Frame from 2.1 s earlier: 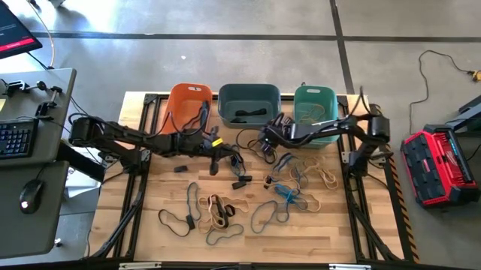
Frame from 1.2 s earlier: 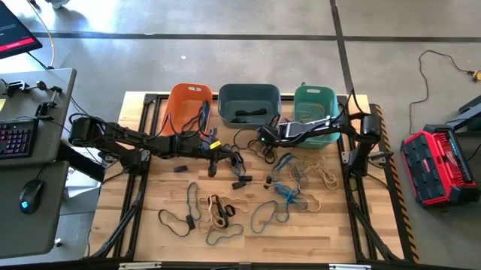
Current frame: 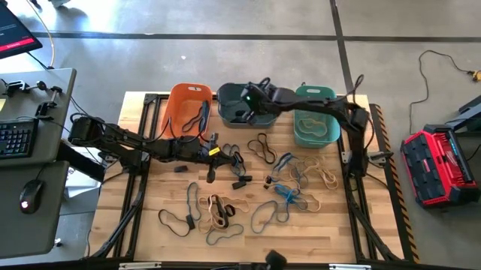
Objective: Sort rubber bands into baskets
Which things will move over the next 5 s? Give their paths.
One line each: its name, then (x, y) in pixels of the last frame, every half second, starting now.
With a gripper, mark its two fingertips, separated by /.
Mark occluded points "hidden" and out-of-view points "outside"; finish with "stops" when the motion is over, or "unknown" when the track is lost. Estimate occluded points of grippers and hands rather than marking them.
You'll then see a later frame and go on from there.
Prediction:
robot's left gripper: (235, 161)/(235, 161) (235, 161)/(235, 161) (235, 161)/(235, 161) (235, 161)/(235, 161) (235, 161)/(235, 161) (235, 161)/(235, 161) (230, 161)/(230, 161) (215, 171)/(215, 171) (201, 188)/(201, 188) (194, 185)/(194, 189) (195, 183)/(195, 187)
robot's right gripper: (255, 105)/(255, 105) (252, 108)/(252, 108) (251, 111)/(253, 109) (249, 105)/(250, 105) (242, 109)/(242, 109) (256, 122)/(256, 122) (255, 153)/(255, 153) (254, 160)/(254, 160) stops

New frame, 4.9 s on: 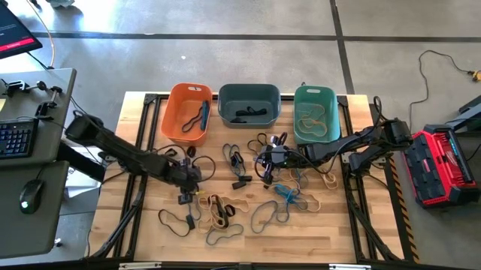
blue-grey rubber band: (194, 201) (194, 199) (194, 199) (194, 198) (195, 197) (203, 173) (205, 140) (197, 117) (193, 120) stops
robot's left gripper: (195, 183)/(195, 187) (196, 183)/(196, 185) (198, 180)/(198, 181) (196, 179)/(195, 183) (197, 179)/(197, 179) (210, 162)/(210, 162) (208, 121)/(208, 121) (188, 93)/(188, 93) (188, 108)/(188, 108) (190, 109)/(190, 109) (187, 104)/(187, 106)

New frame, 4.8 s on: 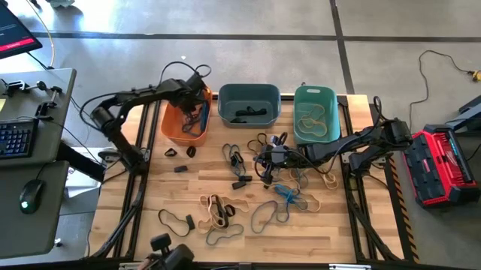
tan rubber band: (217, 211) (217, 211) (217, 211) (217, 211) (217, 211) (217, 211) (217, 211) (218, 211) (219, 210) (228, 198) (240, 180)
robot's left gripper: (190, 108)/(190, 108) (188, 102)/(190, 106) (199, 109)/(200, 113) (209, 134)/(210, 136) (211, 162)/(211, 163) (208, 187)/(208, 188) (213, 192)/(210, 198) (213, 197)/(211, 201) (214, 195)/(214, 196) (229, 179)/(229, 179) (236, 168)/(236, 169)
robot's right gripper: (253, 160)/(253, 160) (253, 160)/(253, 160) (253, 160)/(253, 160) (252, 159)/(252, 159) (249, 169)/(249, 169) (247, 179)/(248, 175) (247, 180)/(248, 173) (247, 180)/(248, 173) (247, 180)/(248, 173) (247, 180)/(248, 173) (242, 177)/(244, 167)

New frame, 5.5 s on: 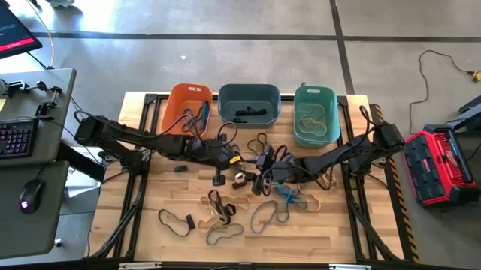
tan rubber band: (241, 174) (246, 169) (247, 167) (253, 166) (280, 146) (294, 137) (304, 131) (311, 126) stops
robot's left gripper: (239, 163)/(239, 163) (240, 159)/(240, 159) (240, 157)/(240, 160) (244, 152)/(245, 158) (244, 156)/(243, 163) (242, 154)/(241, 161) (241, 154)/(241, 161) (241, 154)/(241, 161) (241, 155)/(240, 161) (230, 166)/(230, 167) (214, 183)/(214, 184)
robot's right gripper: (241, 170)/(244, 161) (244, 158)/(245, 157) (245, 158)/(245, 158) (248, 155)/(248, 155) (270, 134)/(270, 134) (300, 104)/(300, 104) (311, 111)/(311, 111) (316, 115)/(317, 114) (310, 110)/(315, 108) (297, 113)/(297, 113) (282, 129)/(282, 129)

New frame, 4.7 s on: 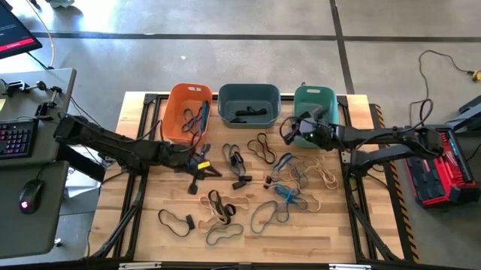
robot's left gripper: (222, 176)/(221, 176) (210, 189)/(209, 191) (196, 203)/(194, 208) (192, 213)/(189, 219) (194, 214)/(190, 222) (191, 213)/(186, 222) (192, 215)/(187, 223) (187, 223)/(186, 224) (189, 220)/(187, 223) (190, 222)/(187, 226) (187, 224)/(186, 224)
robot's right gripper: (288, 119)/(288, 119) (278, 140)/(278, 140) (268, 158)/(268, 158) stops

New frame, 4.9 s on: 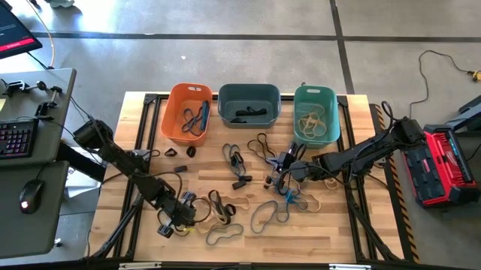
robot's left gripper: (187, 224)/(186, 225) (197, 204)/(197, 204) (220, 151)/(220, 151) (236, 117)/(236, 117) (243, 113)/(243, 113) (241, 114)/(241, 114) (240, 116)/(240, 116) (239, 113)/(239, 117) (248, 108)/(248, 112) (263, 119)/(263, 123) (256, 134)/(256, 138)
robot's right gripper: (267, 160)/(267, 160) (267, 161)/(267, 161) (267, 161)/(267, 161) (267, 161)/(267, 161) (267, 161)/(267, 161) (267, 161)/(267, 161) (267, 161)/(267, 161) (267, 162)/(267, 162) (267, 162)/(267, 161) (268, 175)/(270, 169) (285, 198)/(285, 191)

